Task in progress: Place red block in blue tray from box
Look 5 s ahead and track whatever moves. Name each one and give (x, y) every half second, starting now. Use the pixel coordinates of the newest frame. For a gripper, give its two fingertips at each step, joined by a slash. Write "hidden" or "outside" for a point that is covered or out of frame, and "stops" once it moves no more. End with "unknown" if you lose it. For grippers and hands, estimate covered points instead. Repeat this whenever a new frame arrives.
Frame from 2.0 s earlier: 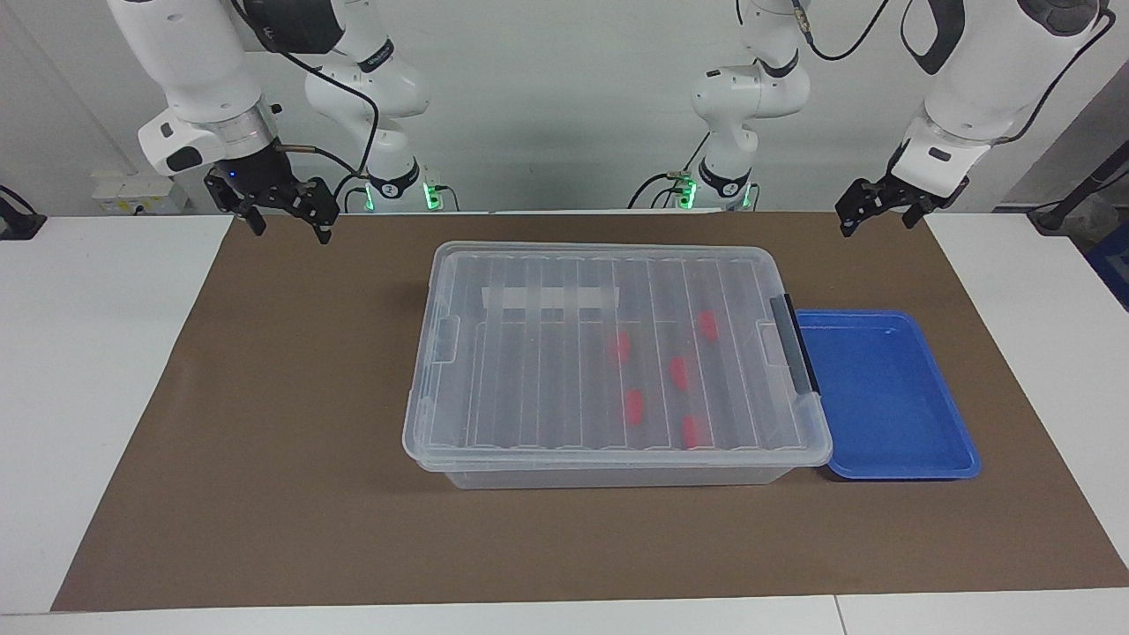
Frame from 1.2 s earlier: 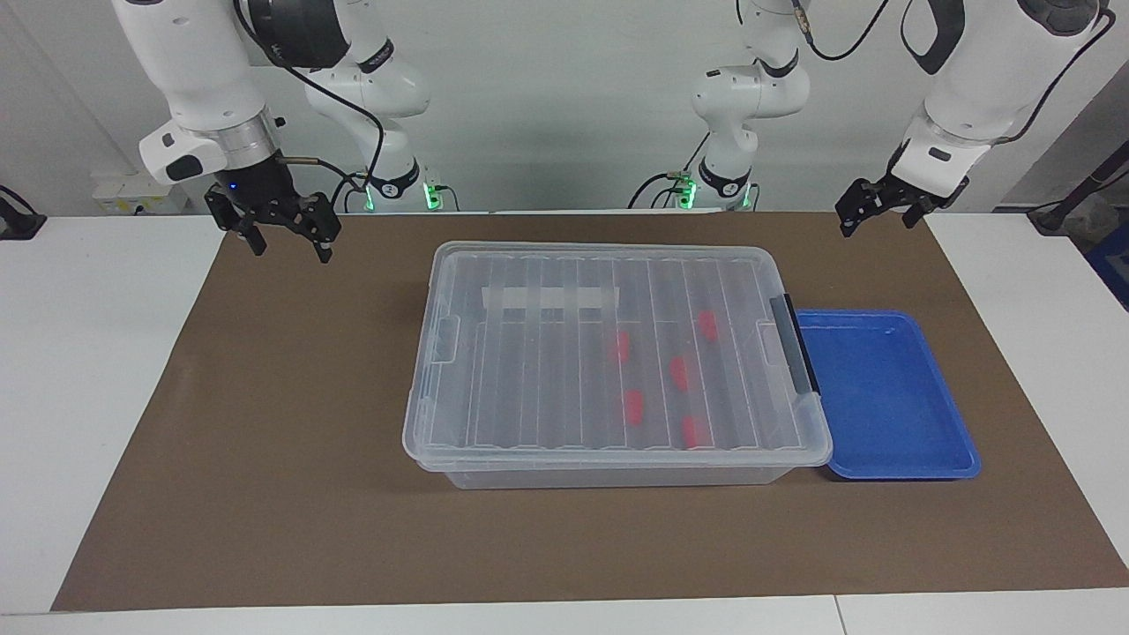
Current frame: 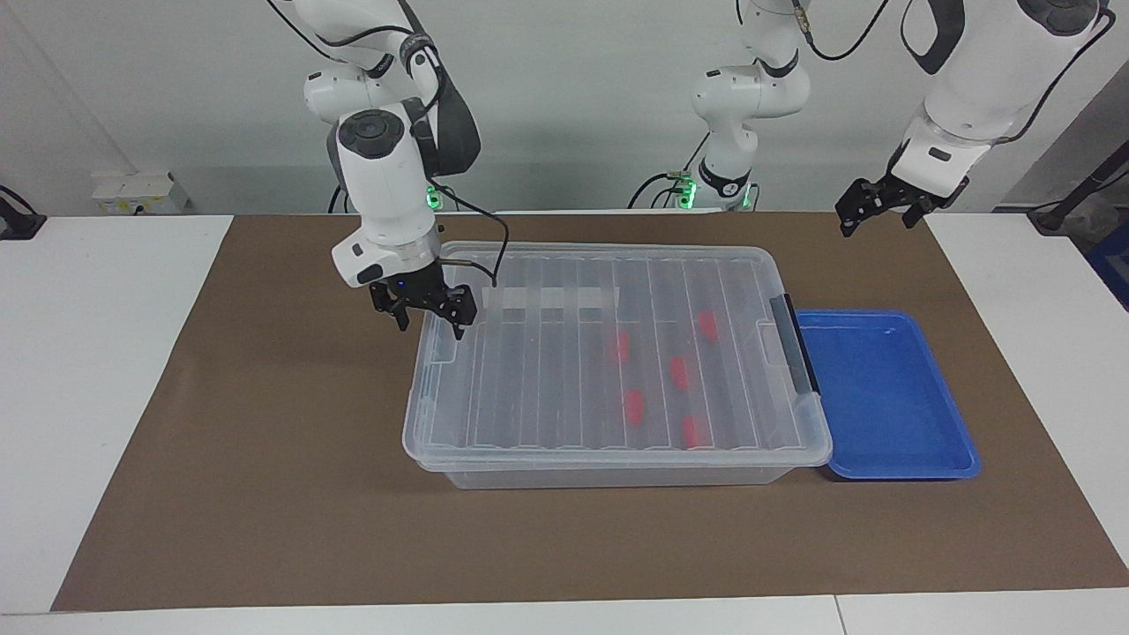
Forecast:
clear plastic lid: (614, 353) (610, 353) (571, 353) (519, 353) (471, 353) (456, 353) stops
robot's left gripper: (846, 232)/(904, 224) (846, 232)/(904, 224) (846, 232)/(904, 224) (846, 232)/(904, 224) (846, 232)/(904, 224) (846, 232)/(904, 224) (844, 246)/(896, 229) (745, 321)/(792, 300) (677, 373)/(720, 359) (657, 366)/(700, 355) (657, 373)/(696, 363)
robot's right gripper: (407, 328)/(458, 336) (380, 326)/(431, 333) (341, 329)/(394, 333) (292, 332)/(346, 334) (249, 332)/(305, 332) (236, 332)/(292, 331) (229, 331)/(286, 330) (214, 305)/(275, 308) (223, 271)/(285, 277) (263, 254)/(324, 264) (260, 250)/(321, 260)

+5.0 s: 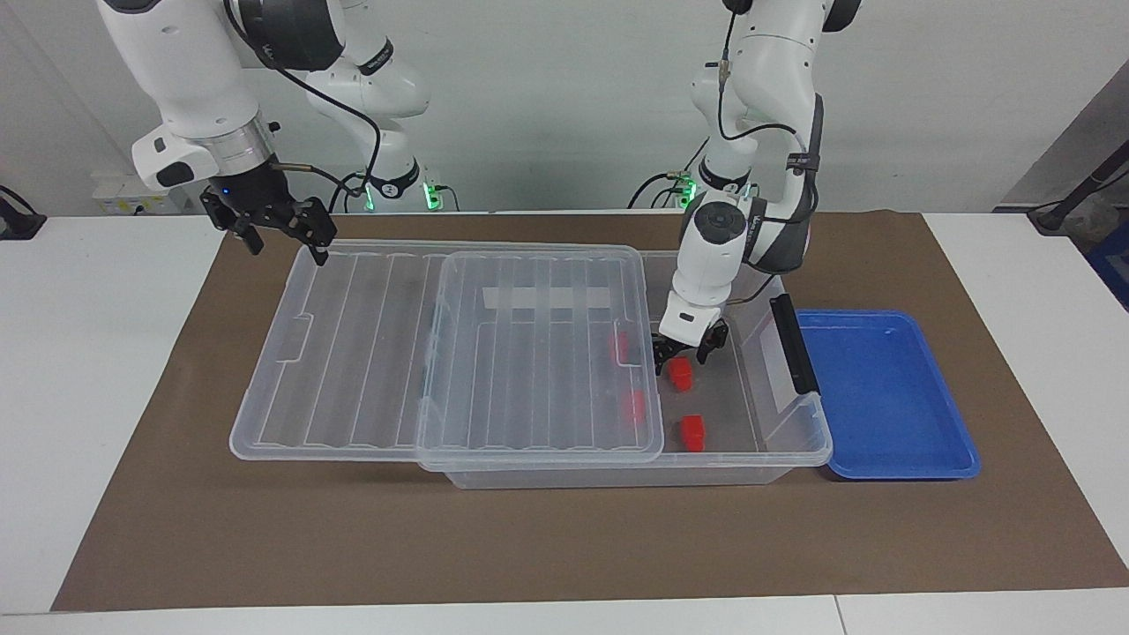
clear plastic lid: (450, 353) (450, 353) (450, 353) (450, 353) (452, 353) (473, 353) (534, 353) (580, 353) (601, 353) (607, 353) (612, 353)
red block: (679, 372) (684, 374) (732, 344) (849, 303) (887, 337) (883, 373) (870, 386) stops
robot's left gripper: (656, 372)/(696, 362) (669, 374)/(685, 369) (711, 346)/(727, 338) (827, 289)/(846, 286) (895, 336)/(915, 336) (864, 372)/(882, 373) (853, 385)/(871, 385) (855, 366)/(893, 369) (887, 252)/(947, 257) (857, 238)/(918, 245) (830, 249)/(889, 254)
robot's right gripper: (261, 251)/(321, 261) (258, 244)/(319, 251) (255, 248)/(315, 255) (251, 300)/(263, 301) (259, 338)/(259, 338) (286, 345)/(287, 345) (345, 343)/(345, 343) (388, 337)/(389, 337) (407, 333)/(408, 333) (410, 333)/(411, 333) (417, 333)/(417, 333)

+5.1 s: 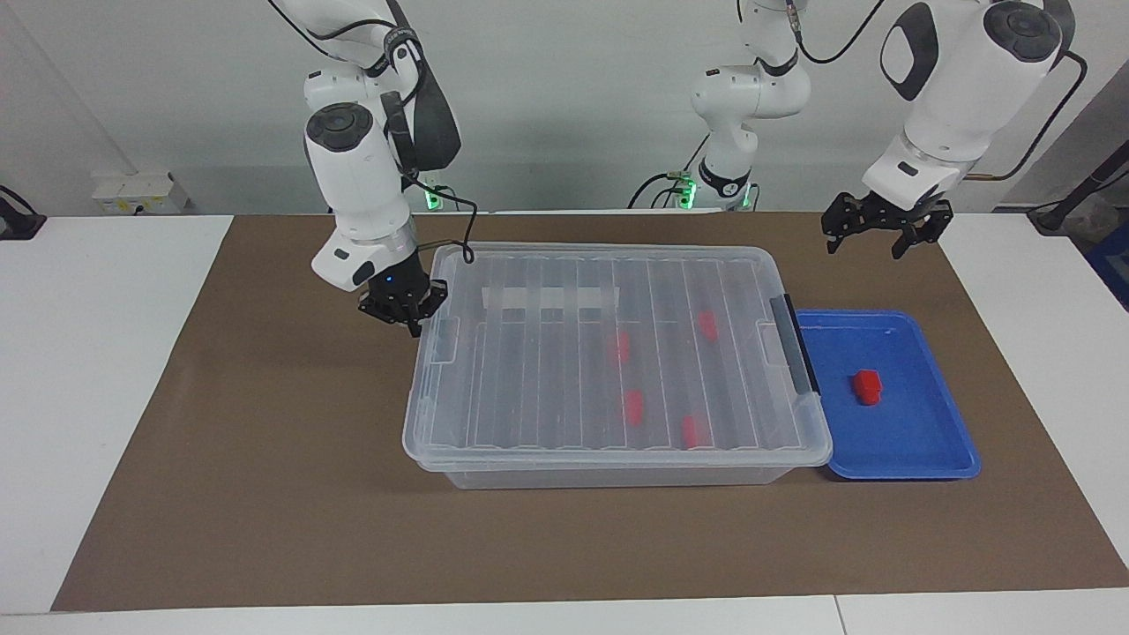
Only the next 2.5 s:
robot's right gripper: (416, 334)/(417, 333) (354, 323)/(376, 322) (259, 277)/(320, 280) (226, 237)/(291, 242) (238, 234)/(303, 239) (241, 235)/(305, 241)

